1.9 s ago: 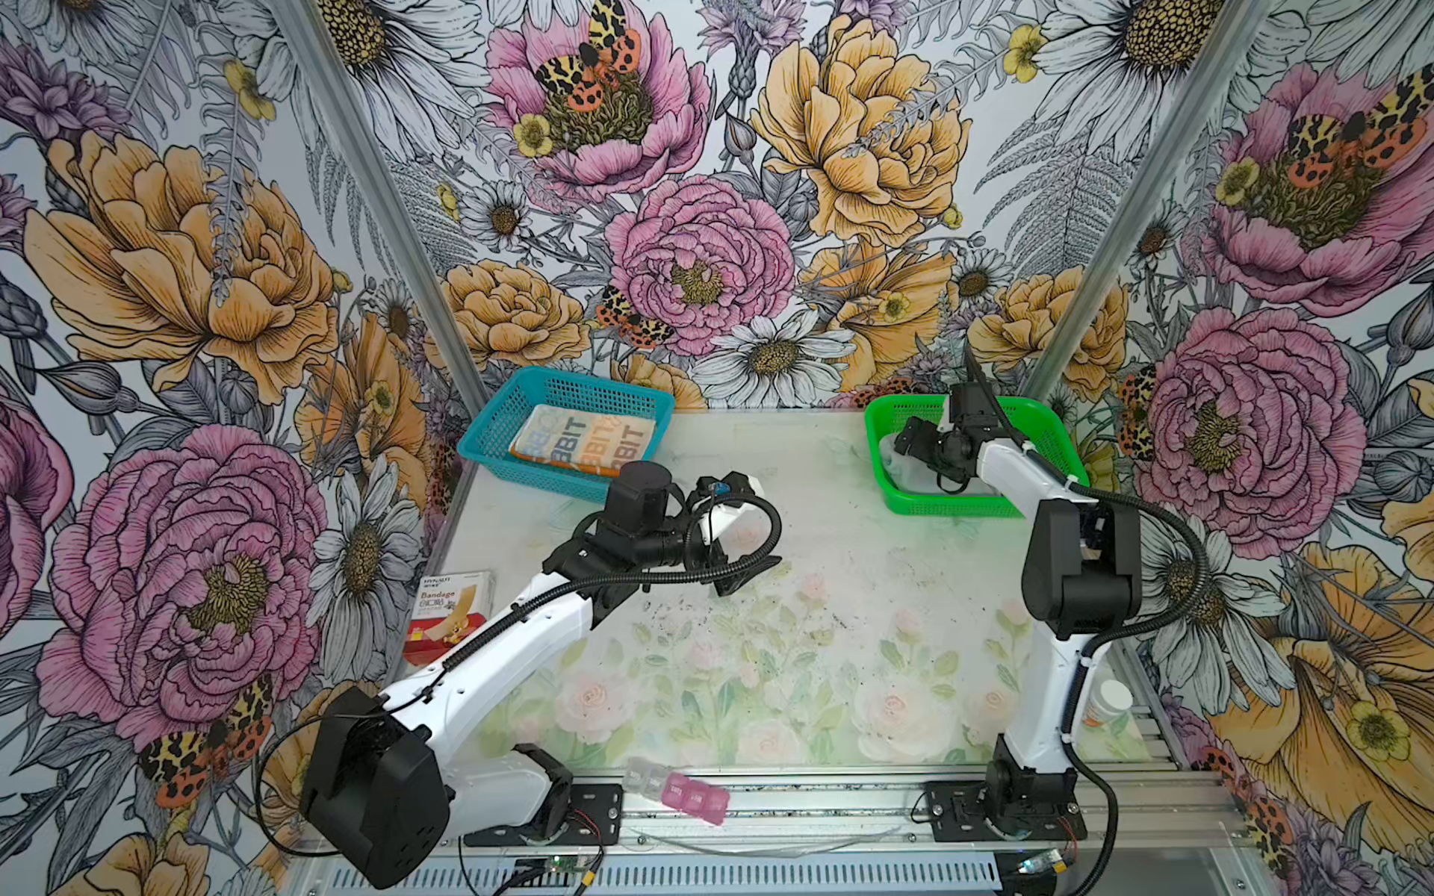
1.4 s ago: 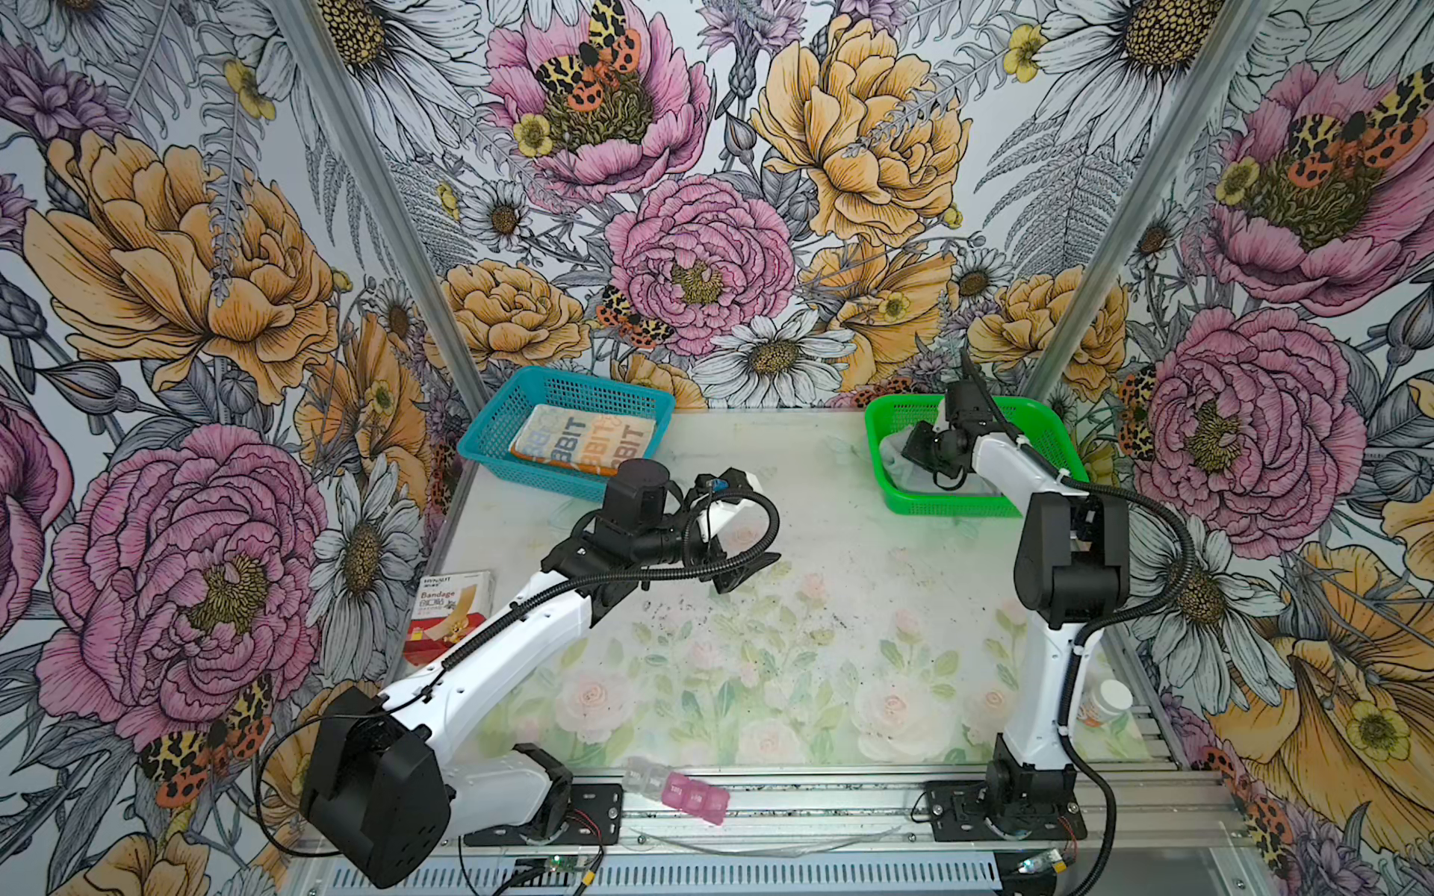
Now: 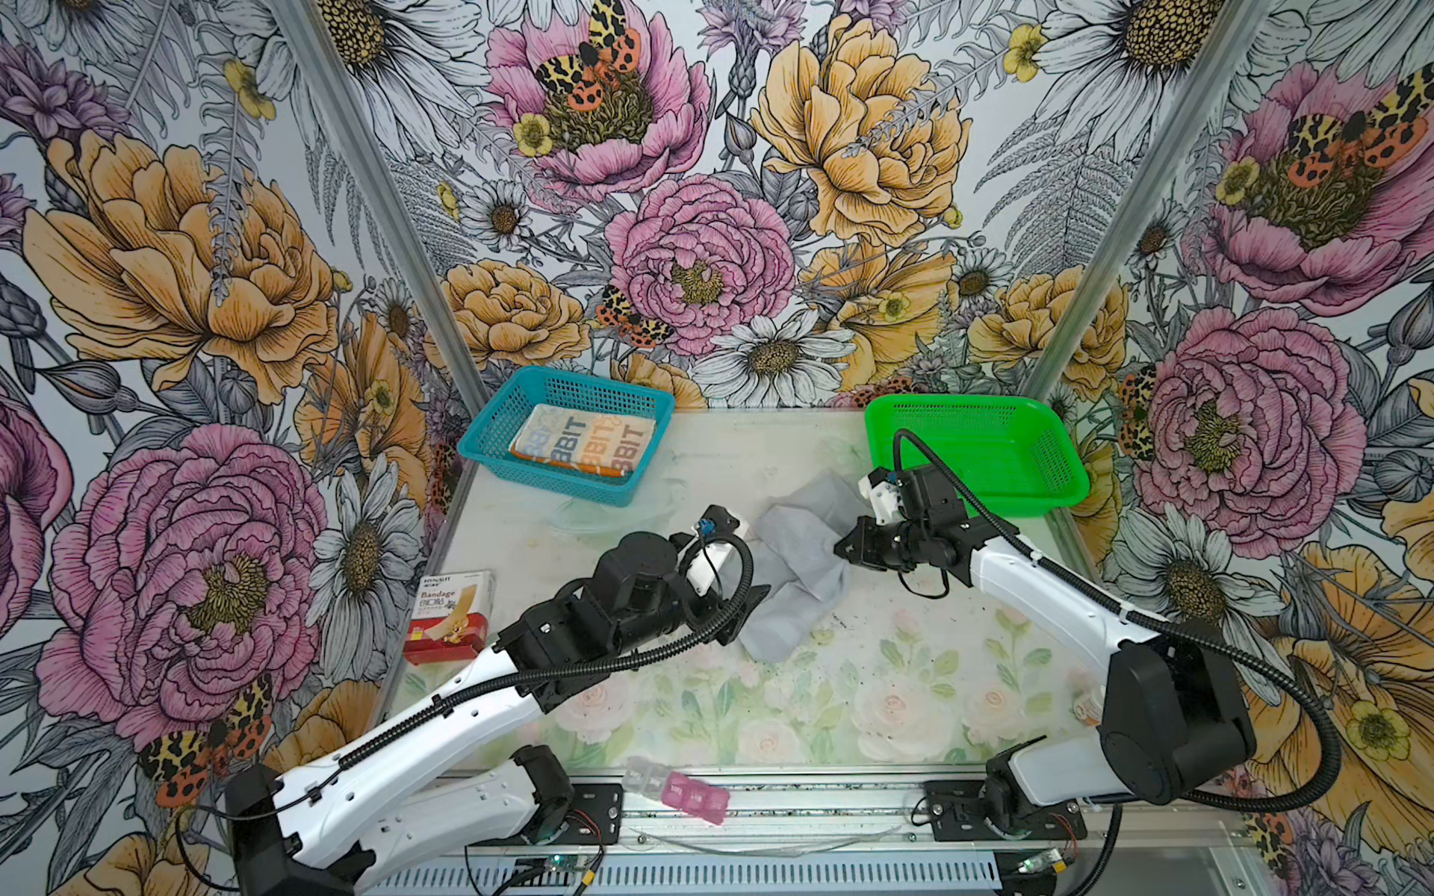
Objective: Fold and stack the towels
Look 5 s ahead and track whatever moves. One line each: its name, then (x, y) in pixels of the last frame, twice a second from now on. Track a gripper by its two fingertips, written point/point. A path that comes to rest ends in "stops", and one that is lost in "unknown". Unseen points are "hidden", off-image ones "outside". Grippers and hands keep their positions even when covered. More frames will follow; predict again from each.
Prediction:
grey towel: (800, 560) (810, 570) (816, 573) (816, 573) (816, 573) (818, 572) (820, 571) (824, 578) (827, 587) (829, 586) (826, 564)
left gripper: (771, 589)/(753, 562) (721, 620)/(711, 599) (724, 609)/(717, 591) (724, 596)/(717, 582) (719, 598)/(715, 585) (729, 610)/(726, 600) (740, 623)/(737, 615) (748, 641)/(746, 633) (757, 654)/(755, 646) (754, 640)/(754, 634) (737, 554)/(737, 550)
right gripper: (836, 551)/(838, 544) (882, 575)/(883, 556) (849, 607)/(842, 582) (773, 643)/(768, 620) (773, 641)/(771, 627) (823, 642)/(822, 630) (873, 643)/(873, 633) (896, 656)/(896, 647) (905, 663)/(905, 654) (906, 647)/(906, 639) (920, 559)/(920, 553)

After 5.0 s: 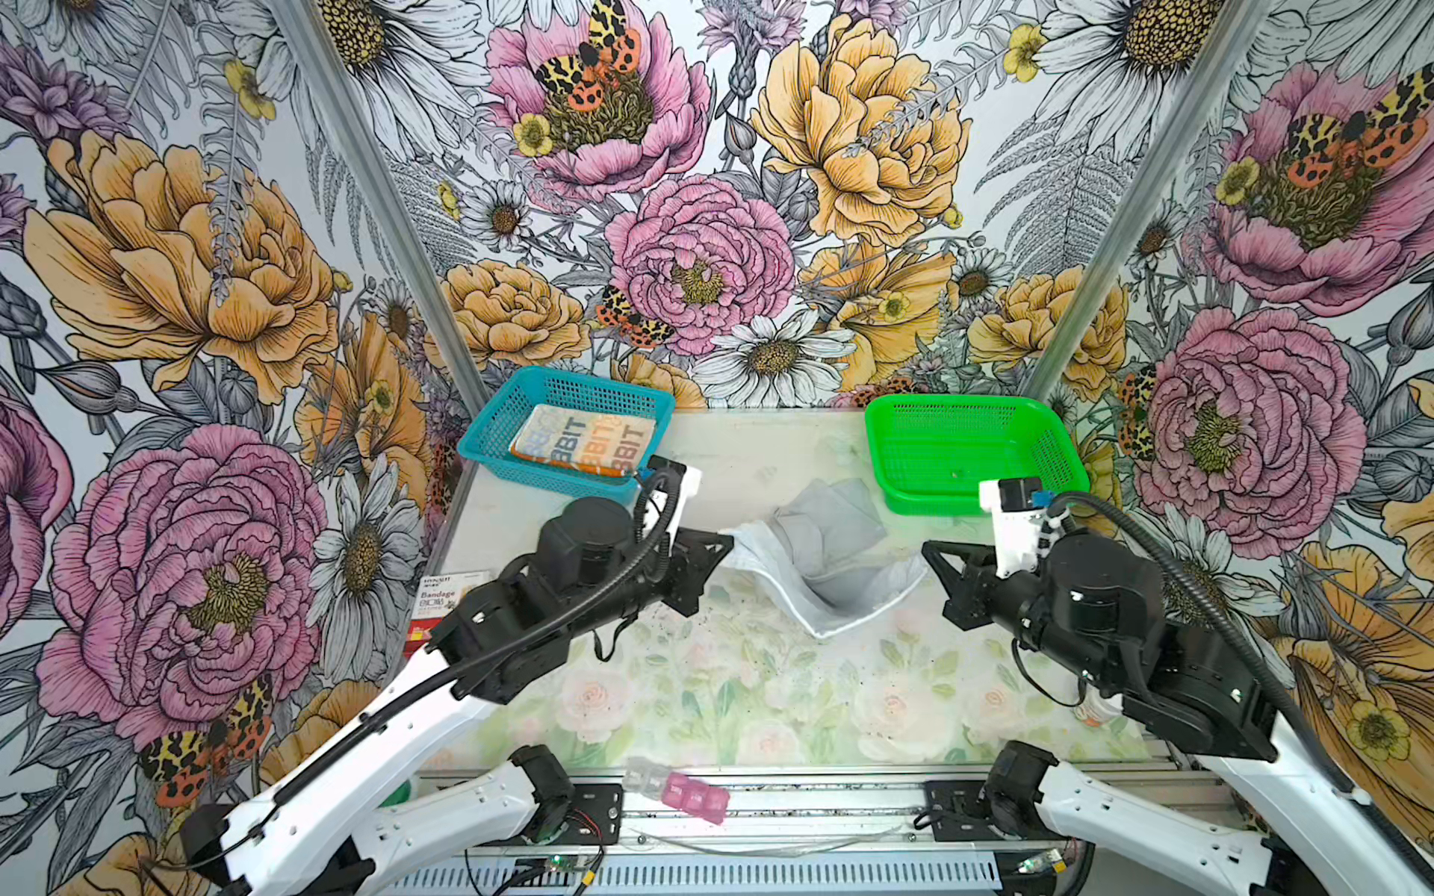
grey towel: (825, 560) (782, 560) (762, 552) (804, 521) (812, 516) (799, 527) (784, 542) (768, 558) (758, 585) stops
left gripper: (733, 544)/(733, 540) (633, 487)/(631, 480) (565, 435)/(560, 425) (581, 393)/(575, 382) (578, 387)/(572, 376) (591, 391)/(585, 380) (632, 383)/(629, 374) (673, 375)/(673, 368) (689, 426)/(689, 418) (711, 402)/(711, 383) (708, 482)/(708, 461)
right gripper: (923, 551)/(923, 544) (990, 458)/(993, 449) (1064, 388)/(1069, 377) (1155, 383)/(1161, 371) (1183, 372)/(1190, 361) (1133, 369)/(1139, 358) (1029, 378)/(1033, 368) (926, 386)/(928, 377) (858, 444)/(858, 433) (828, 406)/(826, 385) (841, 482)/(836, 458)

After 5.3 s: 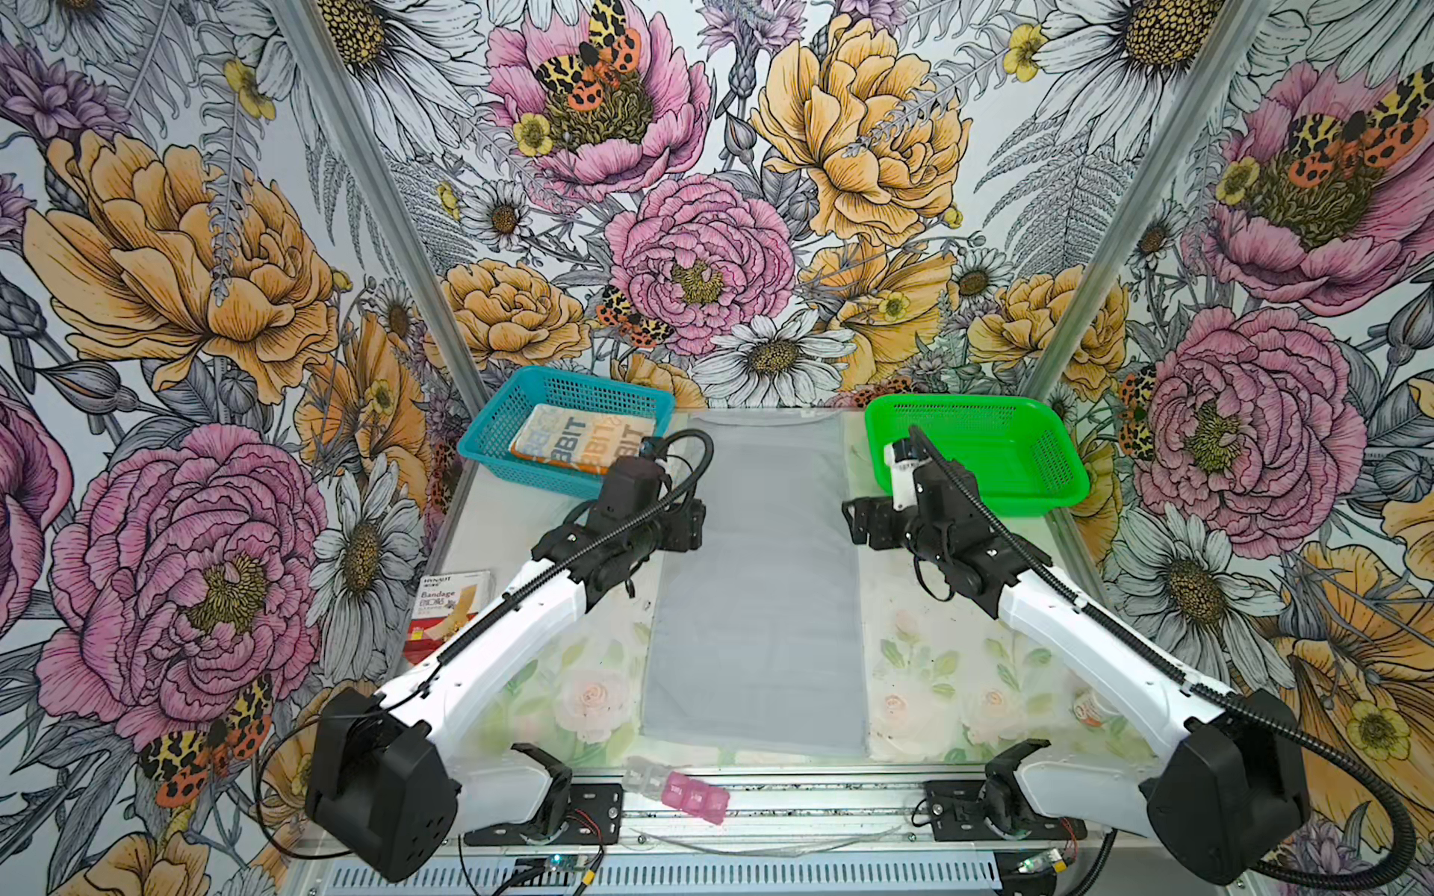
grey towel: (757, 589) (757, 589) (757, 589) (764, 586) (772, 584) (782, 605) (786, 601) (783, 582) (778, 560) (774, 542) (772, 536)
left gripper: (704, 535)/(704, 513) (681, 694)/(681, 672) (670, 732)/(670, 721) (685, 720)/(685, 711) (700, 704)/(700, 698) (712, 658)/(712, 651) (696, 679)/(696, 672) (690, 637)/(690, 630) (672, 544)/(672, 538) (685, 474)/(685, 467) (691, 457)/(691, 447)
right gripper: (852, 533)/(845, 508) (865, 706)/(852, 681) (860, 755)/(858, 737) (863, 725)/(862, 713) (867, 697)/(867, 690) (902, 702)/(902, 695) (926, 712)/(926, 705) (924, 659)/(924, 652) (901, 544)/(901, 538) (879, 479)/(879, 473) (862, 457)/(862, 445)

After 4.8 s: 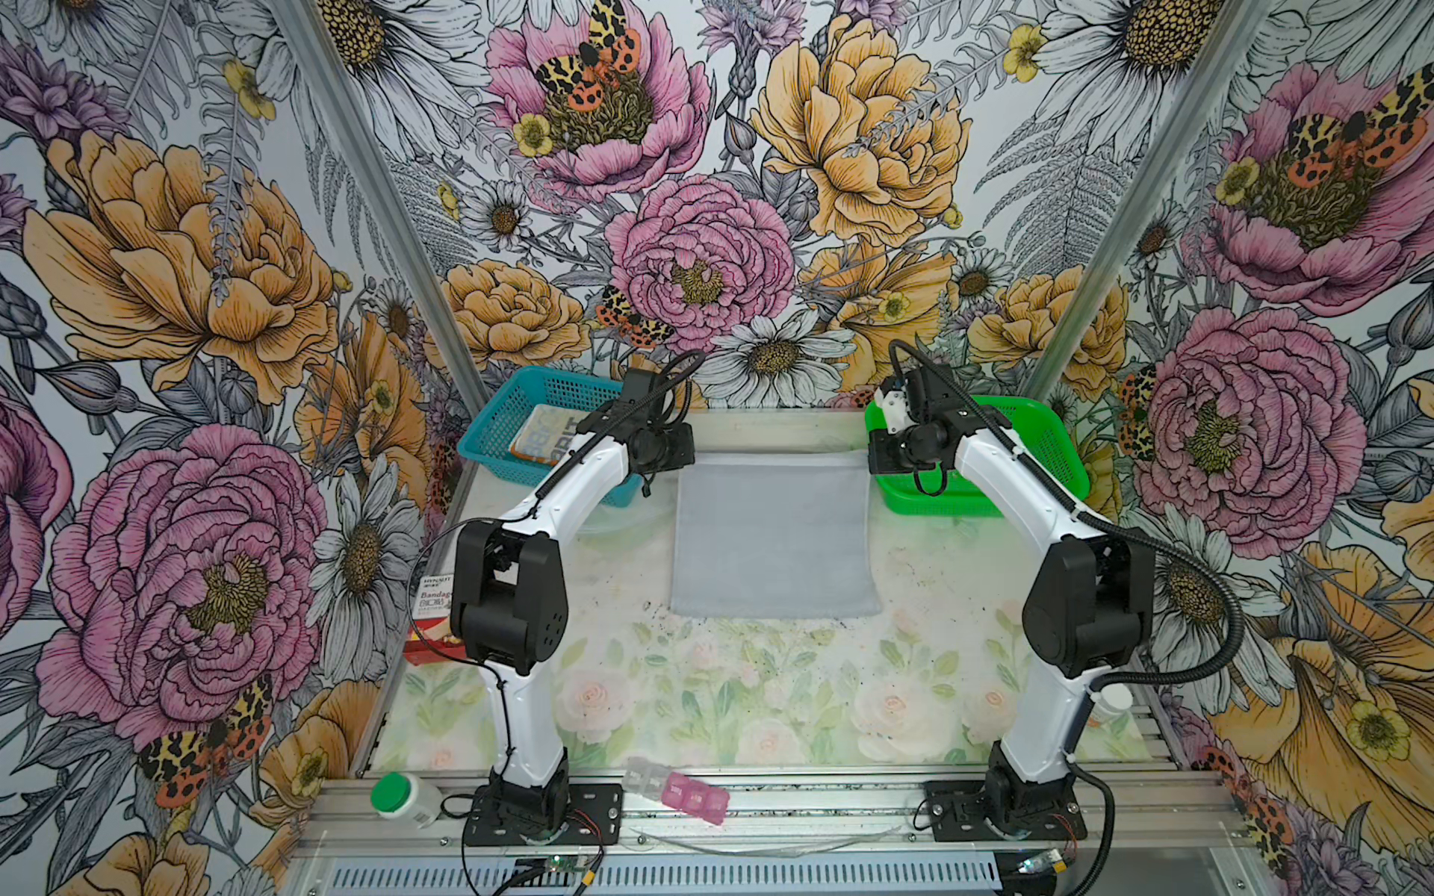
grey towel: (773, 538) (771, 533) (771, 533) (771, 533) (771, 533) (773, 540) (784, 576) (804, 612) (809, 620) (795, 637) (786, 647)
left gripper: (692, 459)/(692, 452) (690, 452)/(690, 439) (707, 499)/(707, 478) (699, 586)/(698, 565) (695, 612)/(695, 601) (693, 621)/(693, 612) (696, 659)/(694, 648) (704, 694)/(701, 683) (706, 681)/(704, 668) (692, 710)/(691, 696) (687, 681)/(687, 664)
right gripper: (869, 459)/(869, 452) (852, 452)/(852, 435) (837, 482)/(835, 461) (857, 576)/(855, 554) (863, 596)/(862, 583) (868, 610)/(868, 601) (871, 673)/(871, 664) (887, 721)/(887, 712) (901, 728)/(901, 715) (891, 643)/(891, 622) (881, 580)/(880, 556)

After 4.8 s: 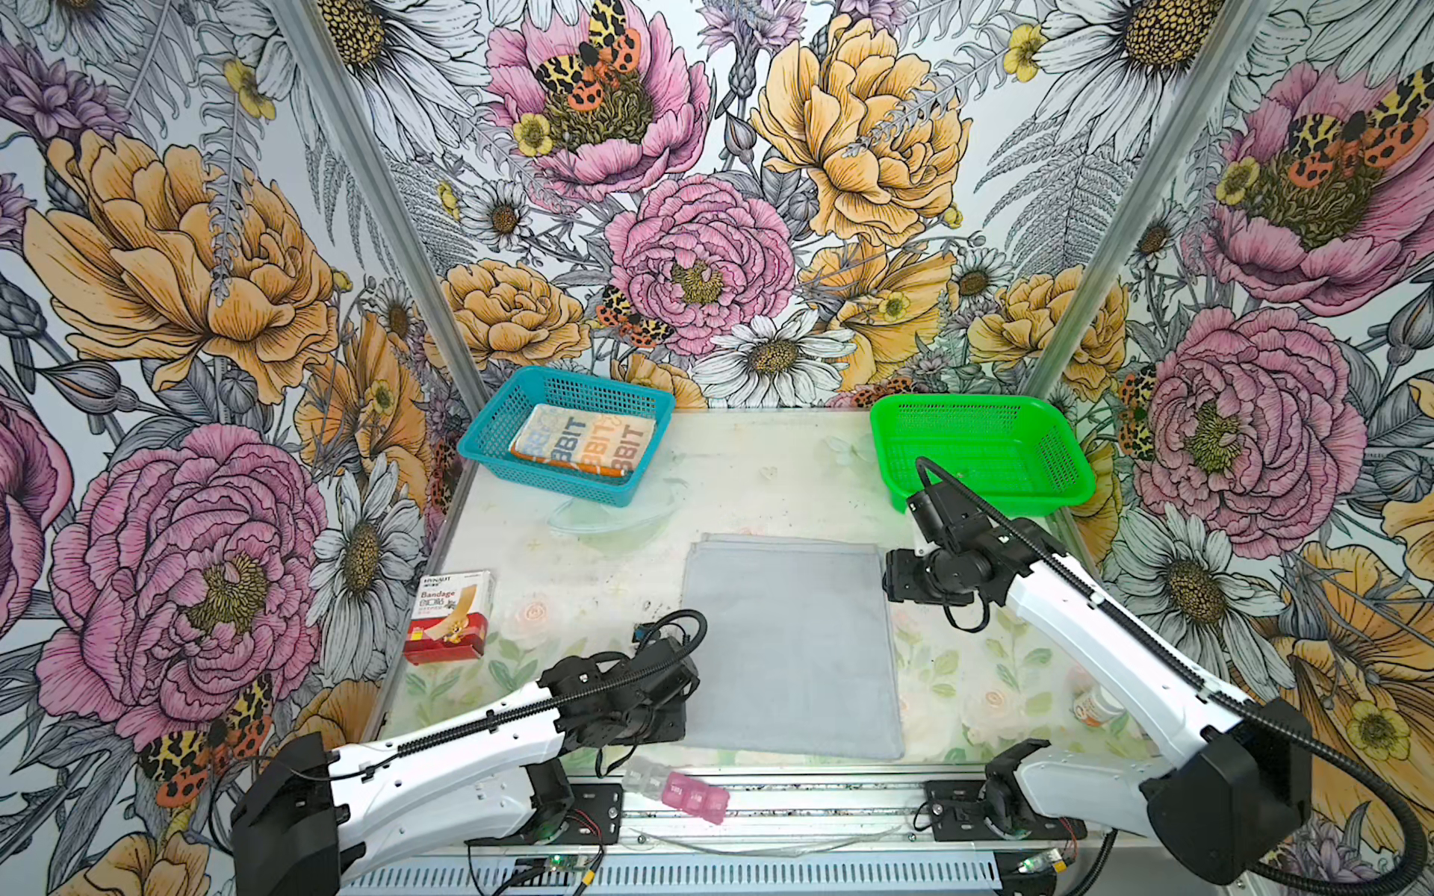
left gripper: (683, 728)/(683, 712) (693, 610)/(691, 591) (697, 559)/(695, 541) (699, 553)/(695, 538) (701, 552)/(696, 538) (704, 553)/(699, 540) (706, 553)/(704, 544) (710, 548)/(707, 540) (714, 538)/(712, 531) (721, 530)/(719, 523) (728, 524)/(726, 517)
right gripper: (885, 591)/(885, 567) (874, 563)/(872, 541) (869, 551)/(867, 534) (868, 551)/(867, 538) (866, 551)/(866, 541) (865, 551)/(865, 542) (865, 551)/(865, 542) (867, 546)/(867, 538) (876, 542)/(876, 535) stops

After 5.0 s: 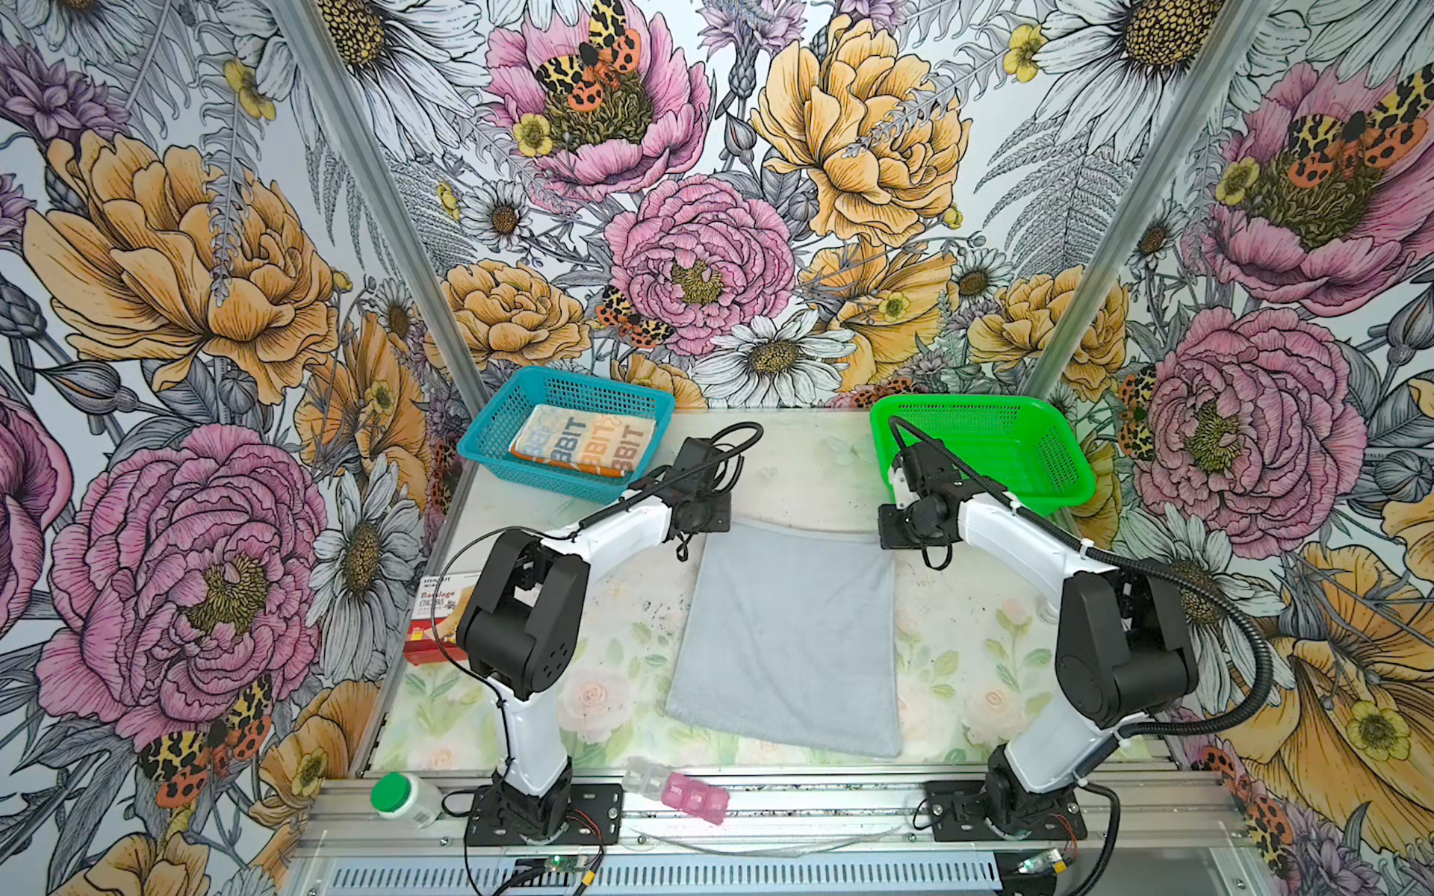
left gripper: (728, 524)/(726, 517) (725, 543)/(723, 527) (710, 656)/(710, 634) (705, 713)/(701, 691) (692, 722)/(690, 702) (688, 714)/(686, 694) (681, 716)/(680, 701) (680, 719)/(680, 707) (683, 719)/(683, 710) (686, 719)/(686, 712) (696, 646)/(696, 639)
right gripper: (881, 542)/(881, 535) (873, 560)/(868, 540) (825, 659)/(816, 636) (819, 727)/(812, 705) (838, 734)/(829, 714) (857, 744)/(850, 724) (872, 757)/(867, 740) (880, 762)/(876, 747) (884, 762)/(881, 750) (887, 762)/(885, 753) (893, 693)/(892, 684)

